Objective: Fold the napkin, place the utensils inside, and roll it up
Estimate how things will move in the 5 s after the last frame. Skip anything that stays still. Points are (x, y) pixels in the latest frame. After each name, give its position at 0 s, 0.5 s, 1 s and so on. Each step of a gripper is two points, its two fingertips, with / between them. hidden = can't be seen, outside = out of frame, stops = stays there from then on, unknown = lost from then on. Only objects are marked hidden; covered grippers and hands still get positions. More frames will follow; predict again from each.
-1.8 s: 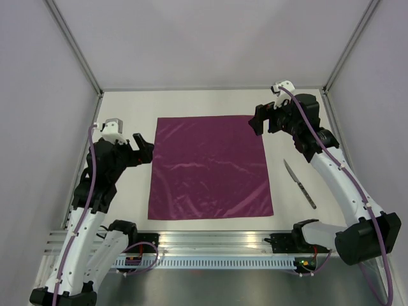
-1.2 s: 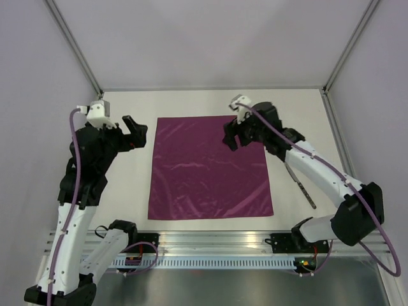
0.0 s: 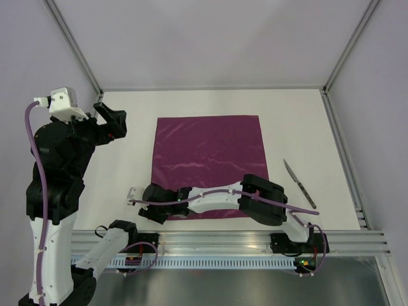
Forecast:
purple cloth napkin: (210, 168) (210, 168) (210, 168) (210, 168) (210, 168) (212, 166) (217, 163) (221, 157) (225, 154) (227, 152) (229, 151)
robot's left gripper: (98, 117)/(124, 111) (97, 119)/(123, 113) (95, 121)/(121, 115) (96, 122)/(122, 115) (96, 123)/(122, 116) (102, 126)/(127, 120) (112, 124)/(136, 119) (119, 124)/(143, 119) (123, 123)/(146, 119) (125, 122)/(148, 118) (127, 123)/(150, 119)
robot's right gripper: (152, 218)/(154, 210) (149, 219)/(151, 211) (148, 215)/(149, 211) (148, 212)/(148, 212) (147, 209)/(147, 209) (153, 189)/(153, 189) (186, 161)/(186, 161) (211, 146)/(211, 146) (230, 134)/(230, 134) (237, 126)/(237, 126) (243, 122)/(243, 122)

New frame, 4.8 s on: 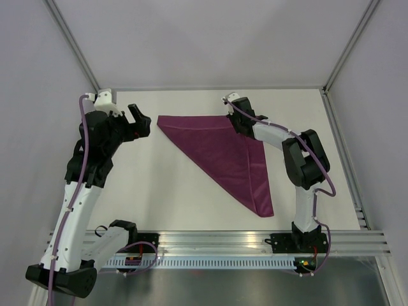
robot's left gripper: (127, 122)/(149, 118) (128, 122)/(150, 118) (129, 122)/(151, 119) (130, 122)/(152, 119) (131, 122)/(152, 118) (131, 122)/(153, 118) (132, 124)/(153, 120) (131, 132)/(152, 130) (133, 137)/(154, 135) stops
robot's right gripper: (241, 124)/(241, 124) (245, 118)/(245, 118) (248, 116)/(248, 116) (253, 112)/(253, 112) (255, 112)/(255, 112) (256, 113)/(256, 113) (254, 115)/(264, 111) (302, 137)/(312, 133) (297, 181)/(305, 175) (297, 194)/(305, 188) (302, 192)/(305, 190)

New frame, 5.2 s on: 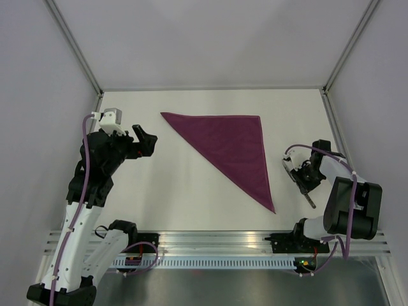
table knife: (299, 184) (296, 180) (296, 177) (296, 176) (297, 175) (291, 169) (267, 148) (233, 142) (212, 149) (210, 153) (210, 155)
robot's right gripper: (302, 192)/(304, 190) (302, 187)/(302, 187) (300, 181)/(303, 179) (298, 182)/(306, 177) (300, 181)/(303, 179) (299, 174)/(299, 174) (279, 150)/(279, 150) (233, 147)/(233, 147) (218, 153)/(218, 153) (216, 157)/(216, 157) (215, 160)/(215, 160)

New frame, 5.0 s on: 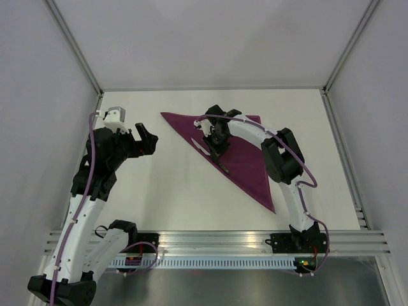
robot's left gripper: (135, 138)/(156, 137) (135, 138)/(156, 137) (135, 138)/(156, 137) (138, 137)/(159, 136) (191, 144)/(210, 152) (236, 177)/(250, 193) (260, 196)/(269, 215) (270, 203)/(276, 220) (272, 205)/(276, 218) (274, 208)/(276, 215) (276, 210)/(276, 210)
robot's right gripper: (215, 160)/(215, 160) (215, 161)/(215, 161) (213, 162)/(216, 159) (210, 153)/(216, 148) (279, 120)/(287, 120) (293, 129)/(301, 130) stops

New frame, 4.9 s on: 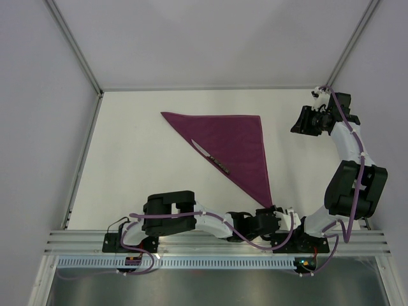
purple cloth napkin: (231, 147) (231, 147) (231, 147) (229, 144) (226, 141) (223, 138) stops
robot's left gripper: (276, 210)/(276, 211) (276, 208)/(276, 208) (274, 189)/(274, 189) (244, 158)/(244, 158) (221, 139)/(221, 139) (205, 137)/(205, 137) (199, 139)/(199, 139) (196, 139)/(196, 139) (192, 139)/(196, 139) (174, 131)/(183, 129) (158, 115)/(164, 112)
robot's right gripper: (292, 130)/(298, 131) (292, 130)/(298, 131) (292, 130)/(298, 131) (292, 130)/(298, 131) (290, 130)/(296, 130) (287, 130)/(293, 130) stops

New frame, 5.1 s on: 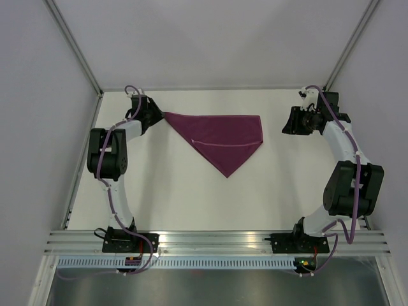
purple cloth napkin: (222, 138) (222, 138) (222, 138) (222, 138) (226, 140) (229, 141) (230, 141) stops
robot's left gripper: (159, 118)/(164, 114) (162, 117)/(166, 114) (165, 115)/(165, 115) (175, 110)/(175, 110) (206, 127)/(206, 127) (219, 146)/(219, 146) (222, 156)/(222, 156) (223, 164)/(223, 164) (224, 165)/(226, 167) (228, 165)/(233, 168) (227, 155)/(233, 159)
robot's right gripper: (283, 130)/(289, 131) (280, 132)/(286, 132) (279, 133)/(285, 133) (278, 133)/(284, 133) (275, 133)/(281, 133) (275, 134)/(281, 134) (274, 134)/(280, 134) (273, 134)/(279, 134) (273, 134)/(279, 134) stops

